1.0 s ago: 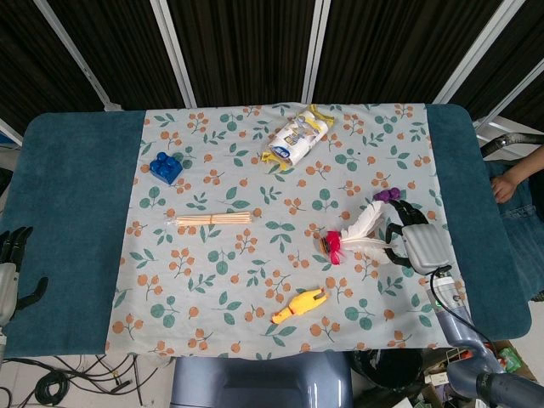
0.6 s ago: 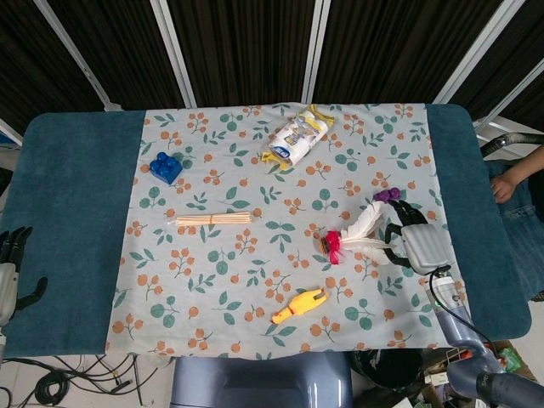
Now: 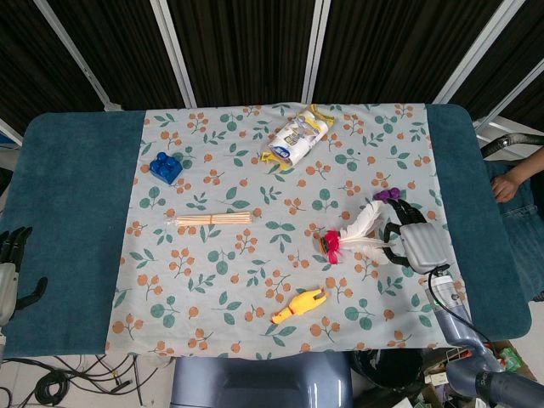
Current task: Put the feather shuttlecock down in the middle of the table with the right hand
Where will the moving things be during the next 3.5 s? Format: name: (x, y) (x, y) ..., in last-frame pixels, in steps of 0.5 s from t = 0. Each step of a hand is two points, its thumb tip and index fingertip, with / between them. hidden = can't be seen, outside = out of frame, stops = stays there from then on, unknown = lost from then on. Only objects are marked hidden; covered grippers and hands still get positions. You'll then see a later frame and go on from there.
white feather shuttlecock with red base: (354, 235) (348, 233) (338, 230) (326, 232) (319, 236) stops
right robot hand: (384, 247)/(386, 241) (376, 244)/(377, 237) (358, 242)/(358, 235) (334, 246)/(328, 231) (316, 252)/(297, 214) (357, 243)/(346, 194) (427, 258)/(426, 209) (470, 275)/(475, 226)

